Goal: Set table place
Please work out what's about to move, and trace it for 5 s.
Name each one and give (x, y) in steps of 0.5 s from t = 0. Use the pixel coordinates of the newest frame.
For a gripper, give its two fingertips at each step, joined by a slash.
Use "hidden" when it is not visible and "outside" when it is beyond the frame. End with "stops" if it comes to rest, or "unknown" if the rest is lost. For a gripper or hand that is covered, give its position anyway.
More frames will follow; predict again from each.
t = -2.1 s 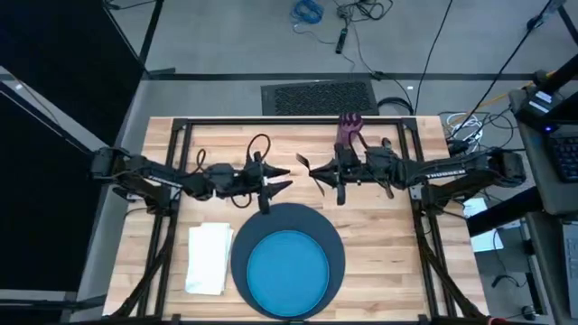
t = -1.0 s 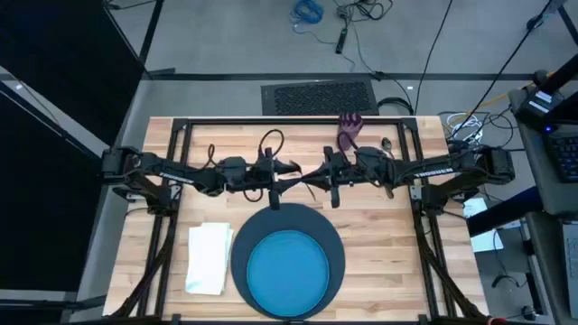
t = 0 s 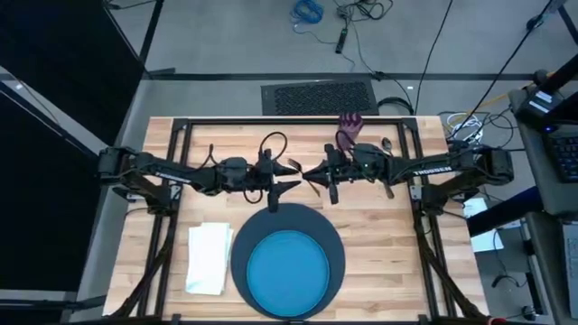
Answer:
metal fork: (303, 176) (303, 179) (303, 181) (303, 181) (303, 181) (303, 181) (303, 180) (303, 177) (295, 164) (272, 169) (222, 213)
left gripper: (300, 172)/(302, 182) (299, 171)/(301, 181) (299, 170)/(301, 181) (303, 171)/(303, 182) (306, 172)/(306, 183) (306, 172)/(306, 182) (305, 172)/(305, 180) (303, 174)/(304, 177) (296, 161)/(297, 163) (273, 165)/(274, 168) (224, 205)/(225, 207)

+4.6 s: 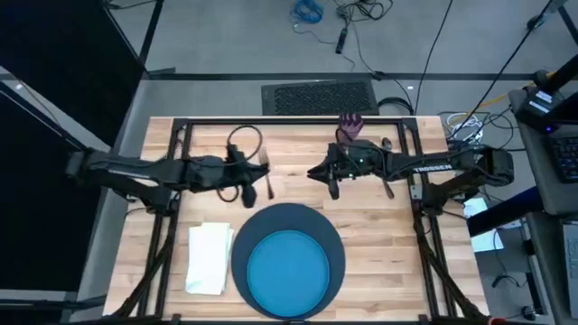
metal fork: (266, 171) (210, 224) (194, 258) (198, 264) (199, 261) (200, 258) (200, 258) (203, 259) stops
left gripper: (268, 167)/(269, 170) (213, 214)/(214, 217) (197, 245)/(199, 247) (200, 251)/(203, 253) (200, 249)/(203, 250) (200, 246)/(202, 248) (200, 246)/(203, 248) (199, 245)/(208, 250) stops

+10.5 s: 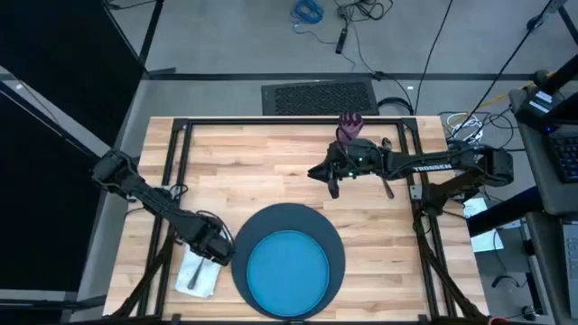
left gripper: (198, 251)/(208, 257) (197, 251)/(207, 256) (196, 250)/(207, 256) (198, 246)/(209, 251) (201, 241)/(211, 246) (242, 186)/(250, 192) (284, 131)/(289, 138) (284, 140)/(284, 146) (280, 143)/(282, 149) (281, 152)/(283, 158) (284, 162)/(284, 169)
right gripper: (307, 171)/(307, 176) (307, 172)/(307, 177) (307, 173)/(307, 179) (307, 173)/(307, 179) (307, 173)/(307, 179) (334, 165)/(336, 170) (361, 157)/(366, 162) (376, 166)/(384, 166) (377, 166)/(386, 164) (376, 169)/(385, 168) (376, 175)/(384, 174)

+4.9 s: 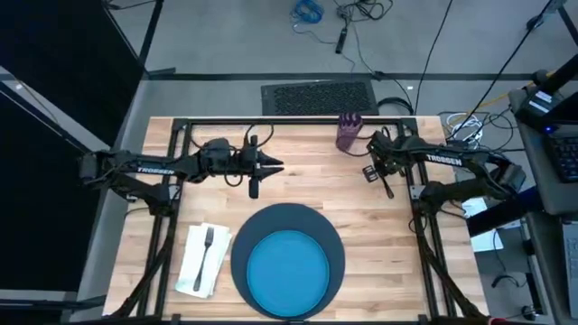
metal table knife: (380, 172) (380, 172) (379, 174) (376, 181) (365, 203) (360, 227) (354, 250) (351, 259) stops
right gripper: (376, 175)/(384, 173) (379, 176)/(384, 174) (378, 177)/(382, 175) (375, 183)/(379, 181) (365, 206)/(368, 205) (358, 229)/(362, 228) (352, 253)/(356, 252) (349, 262)/(353, 261) stops

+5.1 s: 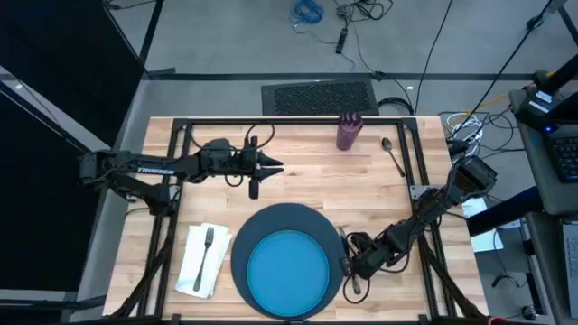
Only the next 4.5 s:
right gripper: (346, 265)/(355, 263) (348, 270)/(357, 268) (349, 275)/(358, 274) (350, 276)/(359, 274) (344, 276)/(353, 275) (344, 270)/(353, 269) (340, 254)/(350, 253) (339, 251)/(348, 250) stops

